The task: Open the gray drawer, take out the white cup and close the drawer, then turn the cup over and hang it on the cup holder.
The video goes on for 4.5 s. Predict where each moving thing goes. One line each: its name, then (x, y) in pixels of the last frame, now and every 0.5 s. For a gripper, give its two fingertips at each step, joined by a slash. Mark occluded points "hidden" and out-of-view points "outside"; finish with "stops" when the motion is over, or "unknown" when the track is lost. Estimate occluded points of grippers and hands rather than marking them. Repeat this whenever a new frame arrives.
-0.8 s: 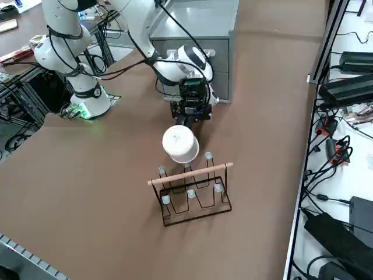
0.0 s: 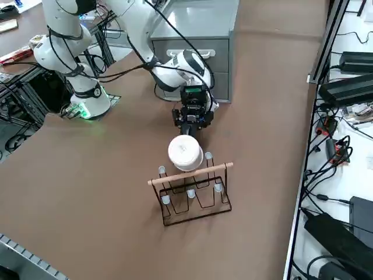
white cup: (185, 153) (187, 158) (190, 164) (190, 167) stops
gripper: (191, 136)/(185, 136) (191, 140)/(184, 139) (199, 139)/(176, 137) (198, 132)/(171, 129) (179, 101)/(158, 98) (154, 70)/(144, 62) (152, 50)/(154, 36) (156, 35)/(164, 21) (160, 39)/(170, 25) (159, 40)/(170, 26)

